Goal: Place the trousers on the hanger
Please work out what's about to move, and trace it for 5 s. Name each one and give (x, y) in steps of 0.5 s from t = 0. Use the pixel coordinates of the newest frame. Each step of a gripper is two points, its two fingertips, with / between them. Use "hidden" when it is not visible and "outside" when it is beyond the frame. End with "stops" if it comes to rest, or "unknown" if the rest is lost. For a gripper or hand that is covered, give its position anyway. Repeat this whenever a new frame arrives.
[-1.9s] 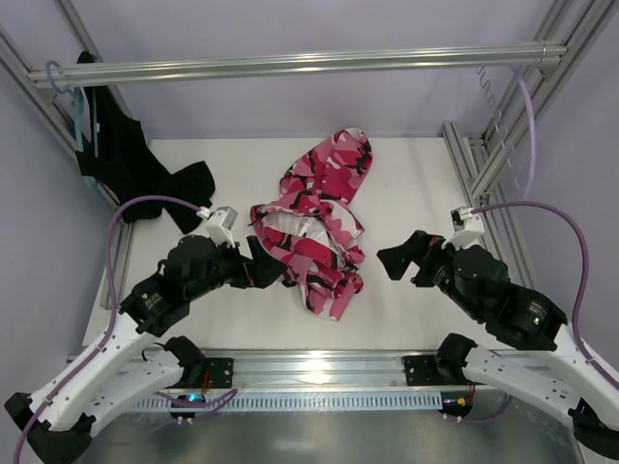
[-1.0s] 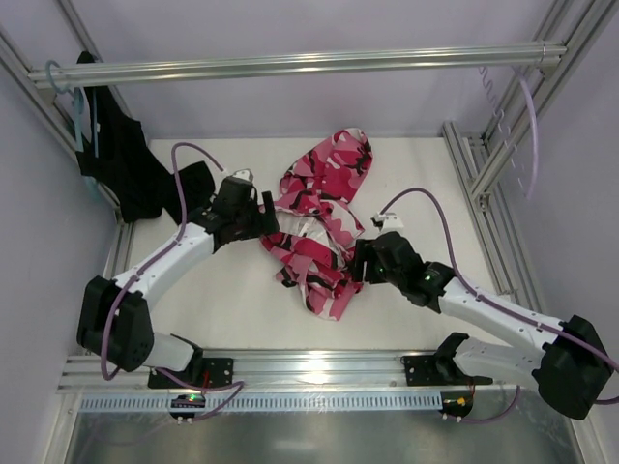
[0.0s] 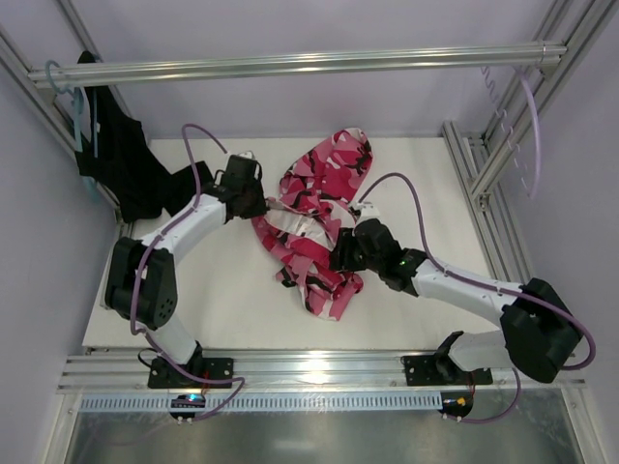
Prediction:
pink camouflage trousers: (318, 221) (322, 220) (346, 235) (341, 249) (334, 256) (334, 257) (334, 257) (329, 253) (320, 247) stops
robot's left gripper: (265, 212)/(266, 212) (295, 167)/(295, 167) (305, 177)/(305, 177) (243, 216)/(243, 216) (206, 243)/(233, 227) (211, 262)/(237, 243) (223, 256)/(233, 248) (227, 236)/(227, 236) (205, 208)/(205, 208) (212, 216)/(212, 216) (215, 221)/(215, 221)
robot's right gripper: (330, 257)/(343, 256) (406, 206)/(406, 206) (395, 218)/(395, 218) (290, 307)/(290, 307) (268, 309)/(281, 306) (357, 204)/(375, 213) (415, 205)/(433, 219) (429, 217)/(429, 217) (497, 195)/(497, 195) (430, 235)/(448, 248) (424, 243)/(436, 264)

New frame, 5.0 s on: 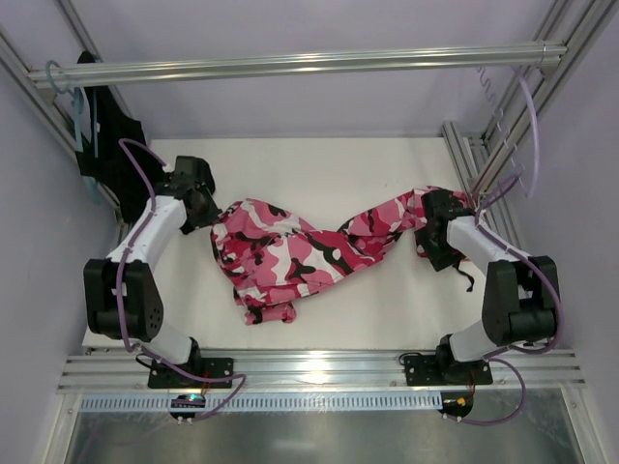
pink camouflage trousers: (319, 246) (319, 246) (312, 247) (306, 252) (308, 254) (317, 254) (314, 257) (311, 259) (311, 259) (310, 270) (309, 278)
robot's left gripper: (215, 222)/(216, 222) (214, 224)/(214, 223) (201, 208)/(202, 208) (194, 210)/(194, 210) (177, 210)/(177, 209) (178, 207)/(178, 207) (192, 224)/(193, 224) (205, 222)/(206, 222) (213, 221)/(213, 220) (238, 191)/(238, 191) (242, 191)/(242, 191)
robot's right gripper: (424, 246)/(436, 266) (434, 258)/(434, 258) (491, 225)/(491, 225) (566, 236)/(566, 236) (575, 223)/(575, 223) (526, 238)/(526, 238) (480, 263)/(489, 273) (383, 217)/(400, 222) (348, 224)/(364, 226) (342, 263)/(358, 263) (326, 269)/(348, 267)

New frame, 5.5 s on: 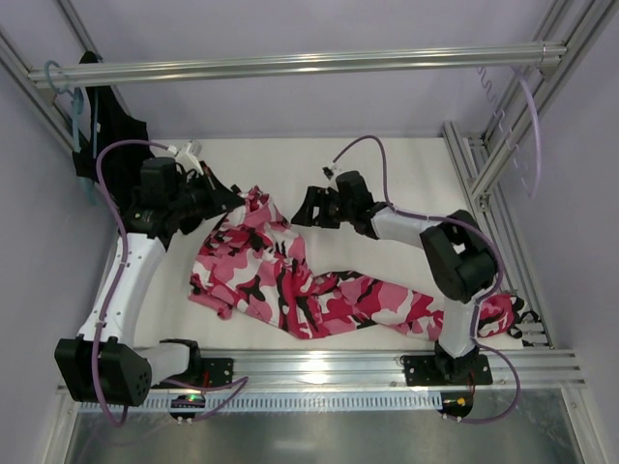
pink camouflage trousers: (309, 286) (309, 286) (312, 286) (332, 283) (346, 280) (346, 280) (346, 280) (335, 262) (343, 258) (324, 272) (326, 268)
robot's left gripper: (244, 201)/(245, 201) (244, 206)/(244, 206) (244, 208)/(244, 208) (245, 209)/(246, 209) (210, 234)/(210, 234) (211, 237)/(211, 237) (212, 235)/(212, 235) (182, 223)/(183, 223) (157, 213)/(157, 213) (147, 218)/(147, 218) (156, 220)/(156, 219)
robot's right gripper: (293, 222)/(310, 224) (268, 229)/(282, 229) (303, 226)/(303, 226) (330, 207)/(330, 207) (333, 235)/(350, 238) (330, 213)/(345, 217) (328, 221)/(338, 222) (399, 198)/(399, 198) (467, 215)/(467, 215) (371, 226)/(380, 226) (405, 235)/(418, 248)

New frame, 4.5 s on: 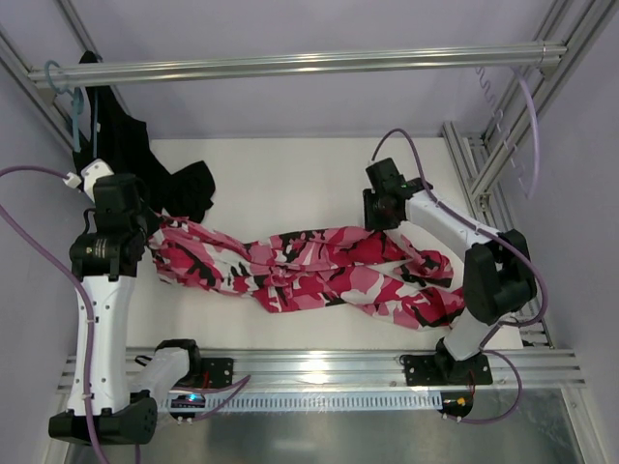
pink camouflage trousers: (323, 273) (327, 268) (327, 268) (325, 268) (321, 268) (318, 268) (317, 268) (317, 268) (317, 268) (315, 268) (309, 271)
lilac hanger: (519, 126) (519, 126) (519, 126) (521, 124) (522, 124) (515, 128) (518, 127) (521, 114) (521, 119) (504, 126) (507, 126)
robot's left gripper: (147, 218)/(147, 218) (156, 219)/(157, 219) (162, 218)/(162, 218) (154, 222)/(155, 222) (143, 222)/(143, 221) (141, 222)/(141, 222) (146, 220)/(146, 220) (150, 220)/(150, 219) (153, 218)/(153, 218) (149, 219)/(149, 219) (138, 221)/(138, 220)
robot's right gripper: (370, 228)/(380, 227) (405, 238)/(418, 252) (411, 253)/(424, 266) (456, 248)/(456, 248) (498, 248)/(498, 248) (475, 254)/(484, 269) (450, 255)/(462, 270) (407, 267)/(417, 282) (400, 264)/(409, 278) (415, 267)/(415, 267) (458, 245)/(458, 245)

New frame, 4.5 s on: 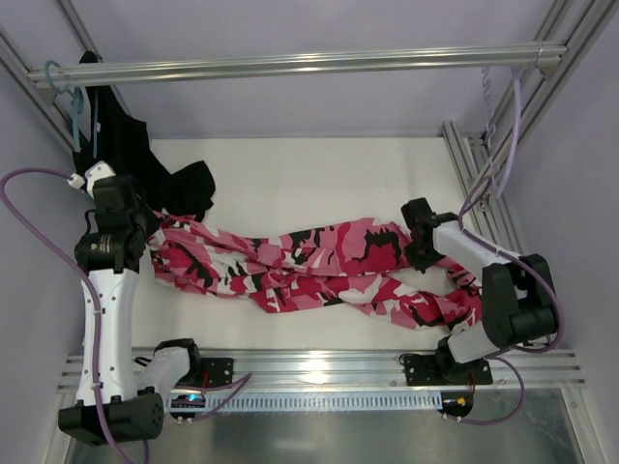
pink camouflage trousers: (315, 268) (309, 271) (304, 274) (298, 277) (298, 277) (297, 277) (296, 276) (296, 276) (296, 276) (302, 276) (309, 275)
lilac hanger: (504, 126) (507, 126) (510, 126) (513, 126) (517, 125) (515, 125) (521, 124) stops
robot's left gripper: (148, 219)/(149, 219) (138, 221)/(138, 220) (126, 220)/(126, 220) (127, 221)/(128, 220) (132, 221)/(132, 221) (132, 220)/(132, 220) (132, 221)/(133, 220) (134, 220)/(134, 219) (139, 221)/(139, 221) (138, 220)/(138, 220) (133, 221)/(133, 221)
robot's right gripper: (415, 267)/(415, 267) (458, 245)/(458, 245) (380, 260)/(385, 260) (407, 264)/(421, 273) (405, 281)/(416, 291) (424, 259)/(435, 267) (444, 232)/(455, 239) (437, 256)/(445, 276) (432, 268)/(434, 273) (459, 249)/(459, 249) (490, 226)/(490, 226)

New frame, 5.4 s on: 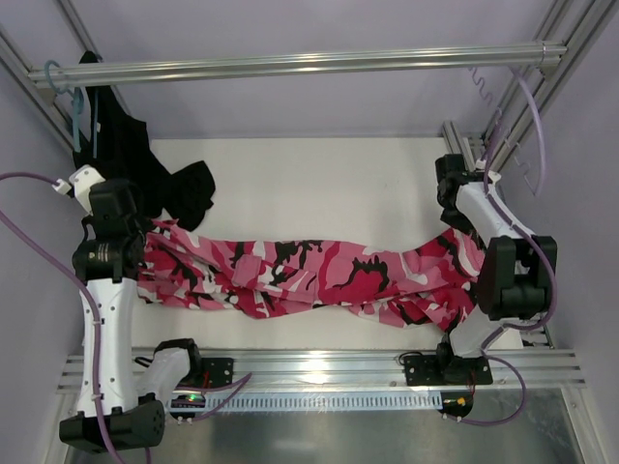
pink camouflage trousers: (309, 276) (309, 276) (308, 276) (297, 275) (291, 265) (284, 260) (281, 264) (291, 268) (286, 259) stops
black garment: (134, 164) (134, 164) (134, 164) (135, 164) (135, 161) (136, 160) (137, 161) (138, 164) (140, 154) (143, 151) (151, 170)
blue hanger: (81, 126) (81, 126) (81, 126) (81, 125) (78, 124) (75, 122) (77, 122) (82, 123) (89, 108) (91, 102) (94, 118)
lilac hanger: (520, 122) (521, 122) (516, 125) (522, 124) (518, 122) (518, 121) (521, 122) (514, 125) (500, 85) (509, 119) (502, 128)
robot's left gripper: (128, 222)/(129, 222) (129, 221)/(130, 221) (130, 223)/(130, 223) (127, 225)/(127, 224) (123, 213)/(123, 213) (131, 204)/(131, 204) (121, 211)/(122, 211) (108, 228)/(109, 227) (125, 216)/(125, 216) (126, 213)/(126, 213) (120, 211)/(134, 192)
robot's right gripper: (459, 229)/(469, 234) (433, 264)/(446, 278) (433, 283)/(438, 292) (472, 260)/(472, 260) (474, 210)/(474, 210) (456, 199)/(456, 199) (483, 213)/(483, 213) (503, 235)/(503, 235) (442, 198)/(442, 198) (420, 183)/(426, 186) (407, 192)/(423, 199)

